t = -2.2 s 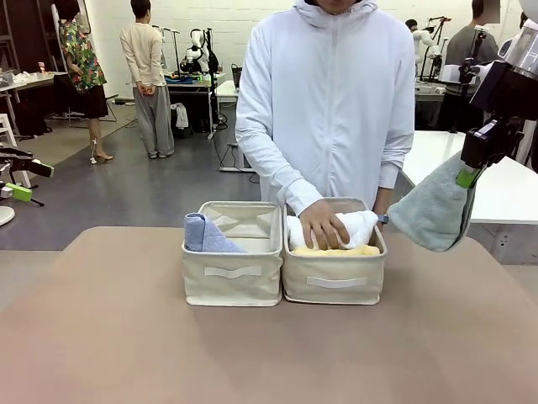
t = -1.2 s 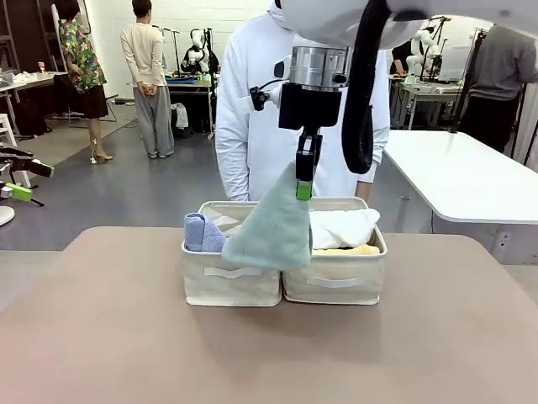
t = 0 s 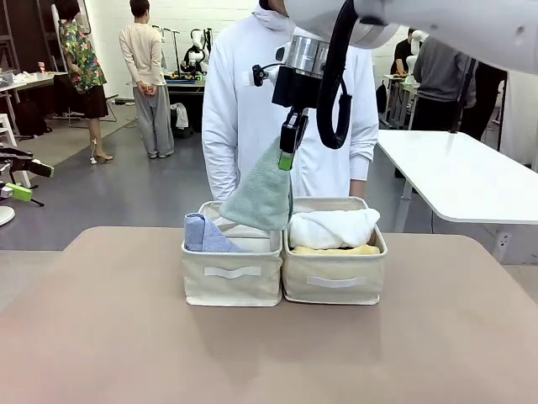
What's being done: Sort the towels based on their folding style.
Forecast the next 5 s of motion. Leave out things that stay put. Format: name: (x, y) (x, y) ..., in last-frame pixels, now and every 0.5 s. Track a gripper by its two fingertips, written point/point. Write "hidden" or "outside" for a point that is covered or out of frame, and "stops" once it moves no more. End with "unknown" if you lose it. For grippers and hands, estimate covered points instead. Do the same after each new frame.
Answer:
green towel: (261, 194) (256, 191) (252, 189) (247, 187) (246, 198) (245, 202) (244, 208) (242, 219) (243, 223) (243, 226) (244, 230)
right gripper: (284, 169)/(284, 166) (278, 169)/(279, 166) (272, 169)/(273, 166) (266, 169)/(267, 166) (264, 181)/(265, 177) (263, 185)/(263, 182) (263, 191)/(264, 188) (263, 205)/(264, 202) (265, 214)/(265, 210) (266, 223)/(267, 219) (267, 225)/(268, 220)

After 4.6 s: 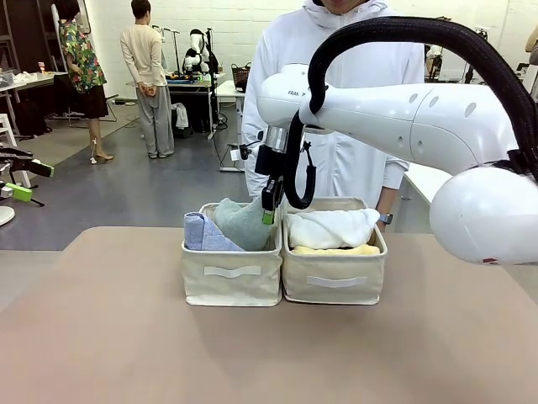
right gripper: (267, 224)/(268, 220) (267, 225)/(268, 221) (266, 225)/(267, 219) (264, 217)/(267, 210) (262, 209)/(266, 200) (261, 201)/(266, 191) (312, 158)/(315, 150) (350, 155)/(351, 145) (365, 167)/(366, 155) (377, 149)/(377, 139) (460, 100)/(449, 93)

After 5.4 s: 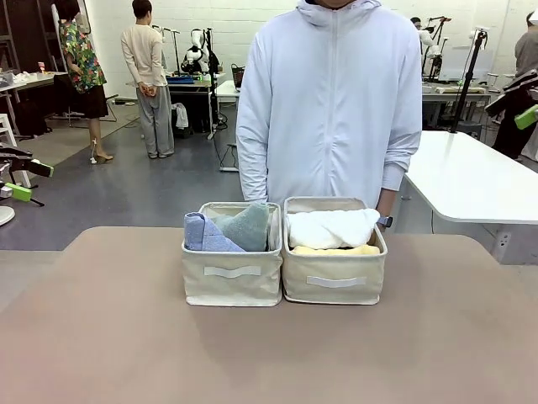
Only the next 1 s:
right gripper: (518, 125)/(488, 113) (517, 121)/(491, 108) (517, 117)/(495, 103)

